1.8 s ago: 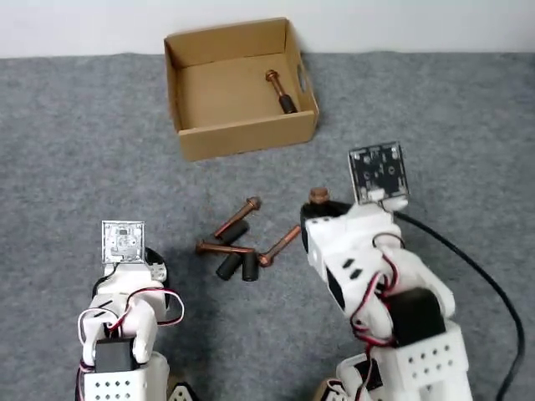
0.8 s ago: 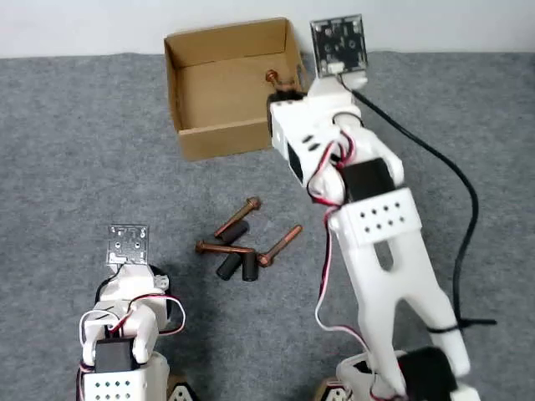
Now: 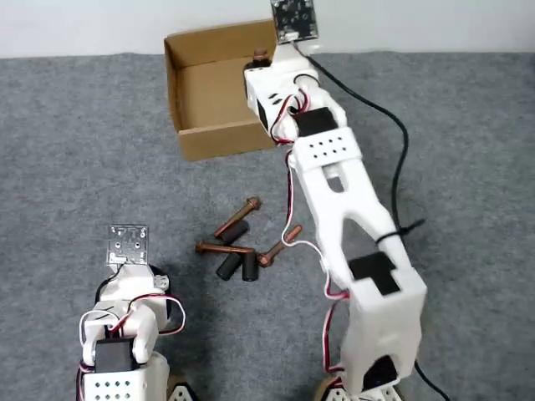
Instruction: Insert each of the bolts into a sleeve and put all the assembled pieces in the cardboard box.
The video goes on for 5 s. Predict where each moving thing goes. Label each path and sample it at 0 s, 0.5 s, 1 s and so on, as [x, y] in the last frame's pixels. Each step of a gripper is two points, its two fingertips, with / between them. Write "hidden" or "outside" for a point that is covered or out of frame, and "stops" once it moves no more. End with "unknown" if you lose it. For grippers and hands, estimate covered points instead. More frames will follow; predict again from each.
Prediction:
copper bolt: [261, 58] [259, 73] [268, 87] [273, 96] hidden hidden hidden hidden [264, 111] stops
black sleeve: [262, 68] [260, 82] hidden hidden hidden hidden hidden hidden [273, 118] stops
right gripper: [252, 66]/[270, 63] [252, 80]/[269, 77] [262, 97]/[279, 94] [263, 111]/[283, 107] [256, 117]/[279, 113] [247, 143]/[271, 140] [234, 196]/[259, 193] [228, 239]/[257, 236] [224, 274]/[255, 271] [228, 276]/[257, 274] [239, 275]/[259, 273]

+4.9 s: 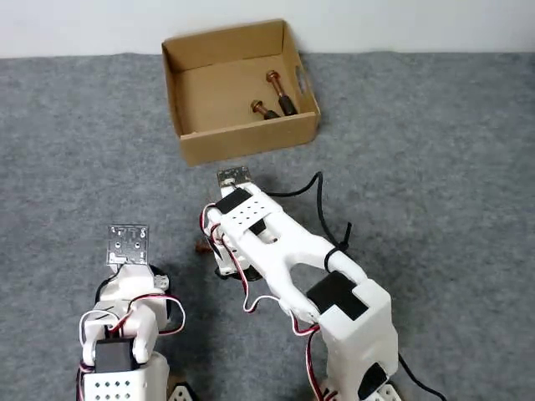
copper bolt: hidden hidden [238, 216] [238, 216] [238, 216] [238, 216] [238, 216] [239, 215] [242, 206] [232, 183] [206, 202]
black sleeve: [252, 267] [250, 263] hidden hidden hidden [394, 248] [394, 248] [394, 247] [387, 256] [355, 261] [309, 253]
left gripper: [142, 266]/[149, 266] [145, 266]/[151, 266] [142, 259]/[149, 259] [149, 252]/[157, 253] [188, 228]/[202, 234] [227, 204]/[247, 215] [234, 200]/[254, 214] [241, 201]/[253, 211] [243, 186]/[256, 193] [231, 161]/[246, 166] [198, 183]/[216, 188]
right gripper: [239, 277]/[259, 274] [238, 269]/[258, 267] [273, 261]/[293, 260] [360, 263]/[381, 263] [372, 256]/[392, 259] [384, 250]/[404, 255] [384, 250]/[404, 255] [384, 248]/[404, 253] [376, 259]/[397, 262] [343, 269]/[366, 268] [298, 260]/[320, 256]

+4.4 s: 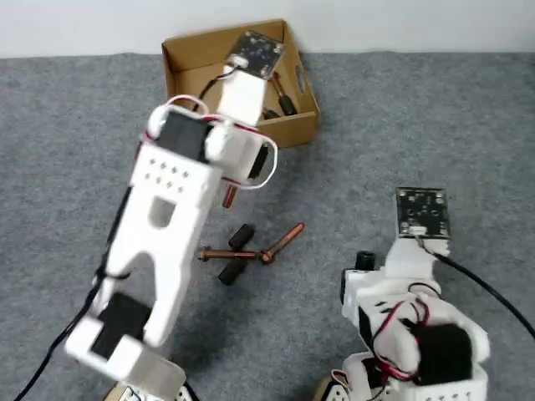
copper bolt: [237, 180] [211, 198] [192, 215] [197, 223] [202, 231] [204, 234] [205, 235] [210, 238] [220, 245] [236, 238] [253, 195]
black sleeve: [364, 263] [318, 254] [277, 248] [257, 253] [236, 258] [229, 259] [231, 257] [231, 255] [230, 254] [239, 248] [254, 207]
left gripper: [238, 157]/[252, 162] [204, 178]/[222, 183] [177, 198]/[198, 202] [178, 208]/[200, 212] [179, 218]/[202, 222] [180, 223]/[203, 226] [180, 224]/[204, 227] [188, 227]/[212, 231] [197, 239]/[229, 248] [174, 243]/[196, 250] [151, 243]/[163, 246]
right gripper: [352, 271]/[375, 271] [307, 261]/[329, 258] [268, 255]/[288, 248] [247, 260]/[267, 250] [226, 265]/[246, 251] [219, 267]/[238, 251] [221, 264]/[239, 248] [222, 262]/[238, 244] [222, 261]/[237, 242] [230, 253]/[249, 233] [244, 212]/[265, 196]

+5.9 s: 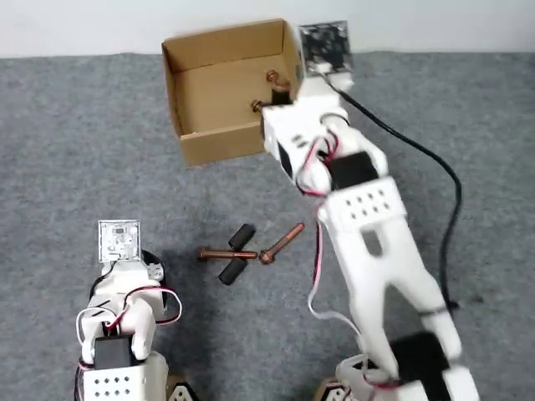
copper bolt: [281, 90] [250, 72] hidden hidden hidden hidden [253, 105] [253, 105] [253, 105] hidden hidden
black sleeve: [281, 100] [252, 82] hidden hidden hidden hidden [259, 114] [259, 114] [259, 114] hidden hidden
black sleeve: [242, 236] [242, 236] [242, 236] [242, 236] [242, 236] [242, 236] [242, 236] [242, 236] [240, 238] [235, 217] hidden
left gripper: [136, 250]/[144, 251] [134, 252]/[142, 251] [134, 252]/[142, 251] [131, 253]/[139, 252] [127, 254]/[136, 253] [125, 254]/[134, 253] [125, 254]/[134, 253] [125, 254]/[134, 253] [125, 254]/[134, 253] [125, 254]/[134, 253] [127, 249]/[135, 249]
right gripper: [270, 105]/[291, 102] [242, 87]/[261, 82] [242, 104]/[260, 97] [238, 134]/[258, 128] [235, 164]/[256, 158] [224, 193]/[251, 189] [222, 219]/[254, 208] [226, 237]/[254, 224] [231, 238]/[251, 234] [225, 215]/[244, 214] [285, 235]/[305, 237]

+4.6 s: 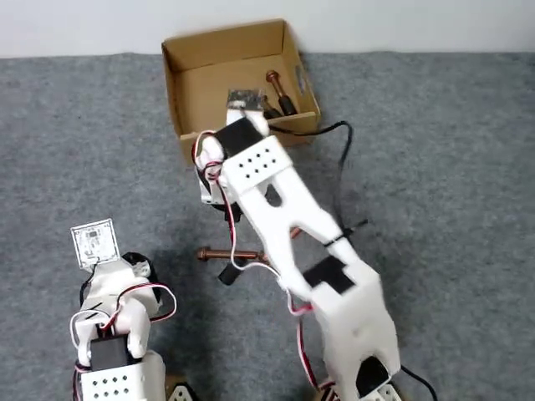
copper bolt: [227, 254] [227, 254] [227, 254] [227, 254] [227, 253] [231, 247] [230, 247] [230, 247] [229, 247] [226, 246] [216, 226]
black sleeve: [233, 212] hidden hidden hidden [393, 267] stops
black sleeve: [232, 271] [232, 271] [232, 271] [232, 271] [232, 271] [232, 271] [232, 271] [232, 271] [232, 271] [228, 274] [212, 285]
left gripper: [125, 254]/[134, 253] [127, 248]/[135, 248] [134, 246]/[143, 245] [162, 256]/[176, 255] [184, 262]/[207, 260] [205, 246]/[227, 243] [205, 247]/[229, 242] [206, 248]/[231, 241] [207, 248]/[233, 241] [209, 243]/[228, 239] [205, 218]/[219, 214]
right gripper: [223, 210]/[242, 209] [300, 242]/[320, 245] [365, 267]/[386, 274] [379, 266]/[399, 275] [382, 266]/[402, 274] stops

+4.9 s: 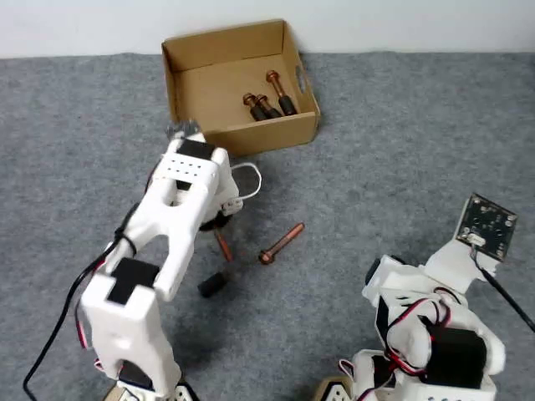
copper bolt: [218, 234] [207, 194] [180, 190] [185, 206] [201, 224] [206, 223] [217, 227] [218, 236] [219, 246] [224, 256] [262, 231]
black sleeve: [395, 264] [387, 266] [316, 258] [262, 260] [242, 250] [240, 252] [234, 260] [235, 260] [236, 261] [237, 262] [263, 241]
left gripper: [207, 227]/[222, 223] [195, 179]/[211, 175] [161, 176]/[181, 175] [157, 198]/[186, 193] [171, 212]/[201, 210] [181, 208]/[207, 206] [196, 207]/[221, 208] [198, 222]/[223, 223] [199, 238]/[225, 238] [205, 253]/[235, 256] [177, 242]/[191, 246]
right gripper: [383, 262]/[404, 271] [374, 266]/[397, 270] [303, 261]/[327, 256] [249, 266]/[272, 249] [230, 256]/[247, 237] [227, 259]/[241, 239] [222, 270]/[236, 245] [223, 271]/[236, 245] [224, 272]/[236, 245] [224, 273]/[237, 246] [251, 240]/[271, 221]

